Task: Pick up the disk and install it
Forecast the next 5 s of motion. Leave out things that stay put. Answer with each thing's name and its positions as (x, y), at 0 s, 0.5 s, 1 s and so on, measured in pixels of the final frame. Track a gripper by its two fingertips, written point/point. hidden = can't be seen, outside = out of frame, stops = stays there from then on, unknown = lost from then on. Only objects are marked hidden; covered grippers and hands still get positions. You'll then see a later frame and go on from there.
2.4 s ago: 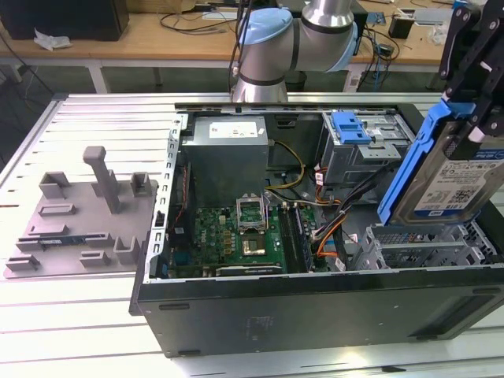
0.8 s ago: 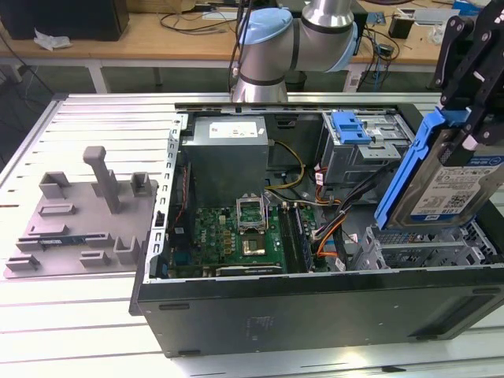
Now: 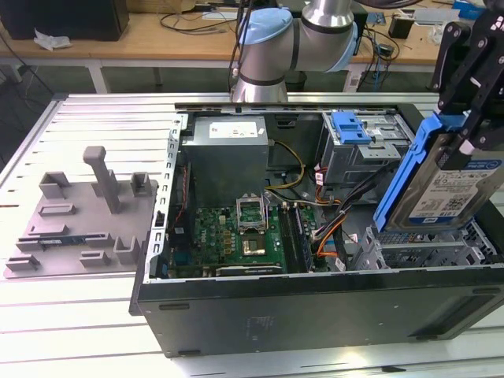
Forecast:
hard disk in blue caddy: (449, 176) (449, 178) (449, 179) (448, 182) (445, 188) (441, 195) (440, 197) (437, 200) (435, 203) (434, 205) (432, 208)
gripper: (434, 146)/(447, 165) (434, 147)/(447, 166) (435, 148)/(448, 167) (434, 150)/(446, 169) (431, 154)/(444, 173) (426, 165)/(437, 184) (424, 169)/(435, 188) (422, 172)/(433, 191) (421, 175)/(432, 194) (419, 178)/(430, 197) (418, 182)/(428, 201)

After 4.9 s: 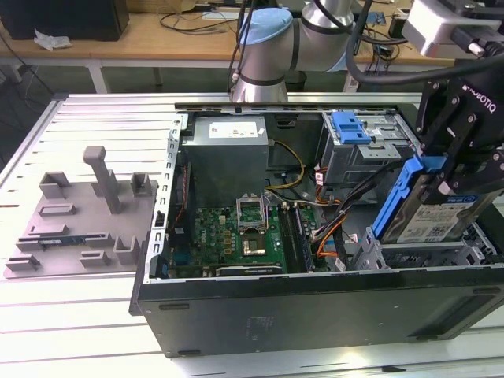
hard disk in blue caddy: (432, 207) (431, 210) (429, 213) (428, 215) (428, 217) (414, 237) (397, 262) stops
gripper: (418, 181)/(429, 200) (417, 184)/(427, 203) (416, 187)/(426, 206) (414, 190)/(425, 210) (413, 192)/(424, 211) (412, 190)/(425, 214) (412, 190)/(425, 214) (412, 190)/(425, 214) (412, 190)/(425, 214) (410, 187)/(423, 210) (405, 178)/(418, 201)

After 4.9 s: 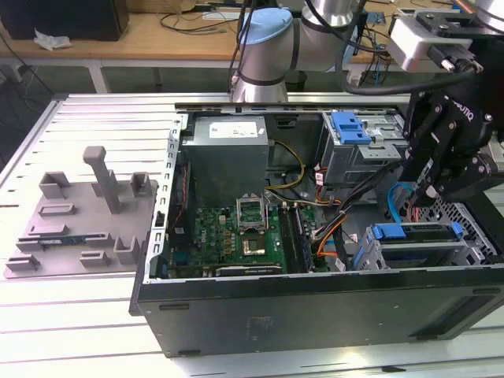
gripper: (406, 180)/(419, 202) (403, 172)/(415, 194) (408, 164)/(420, 184) (413, 159)/(426, 178) (421, 154)/(434, 172) (426, 152)/(439, 169) (428, 153)/(443, 169) (430, 155)/(445, 169) (437, 157)/(454, 169) stops

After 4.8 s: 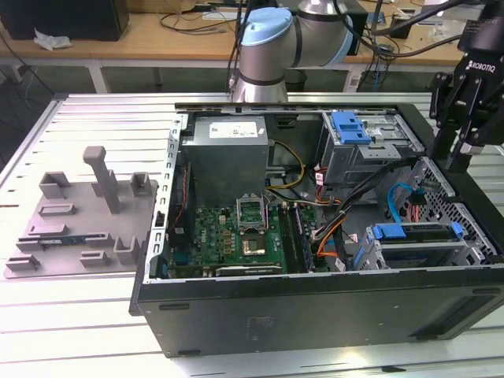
gripper: (438, 158)/(454, 170) (440, 160)/(456, 171) (443, 160)/(457, 171) (445, 162)/(458, 173) (447, 166)/(461, 176) (442, 164)/(455, 173) (434, 160)/(445, 168) (431, 163)/(442, 171) (430, 166)/(441, 174) (429, 169)/(440, 177) (430, 174)/(436, 179)

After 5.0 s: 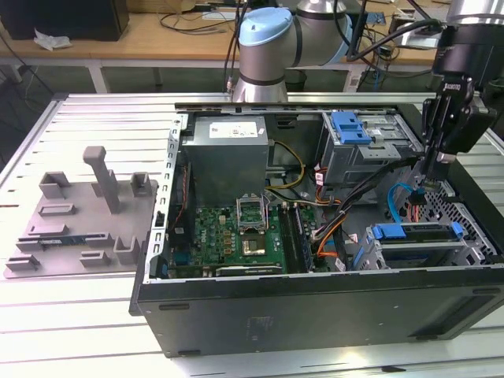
gripper: (430, 174)/(436, 179) (430, 176)/(436, 181) (430, 178)/(435, 182) (429, 180)/(434, 184) (429, 180)/(435, 185) (429, 181)/(434, 186) (429, 182)/(434, 186) (430, 183)/(432, 185) (430, 184)/(432, 185) stops

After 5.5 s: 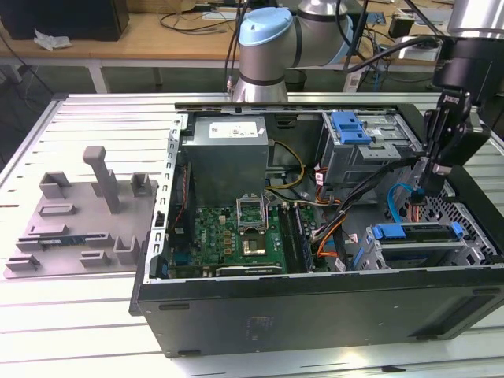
gripper: (430, 187)/(432, 189) (430, 188)/(432, 190) (430, 190)/(432, 192) (431, 192)/(433, 194) (433, 194)/(435, 197) stops

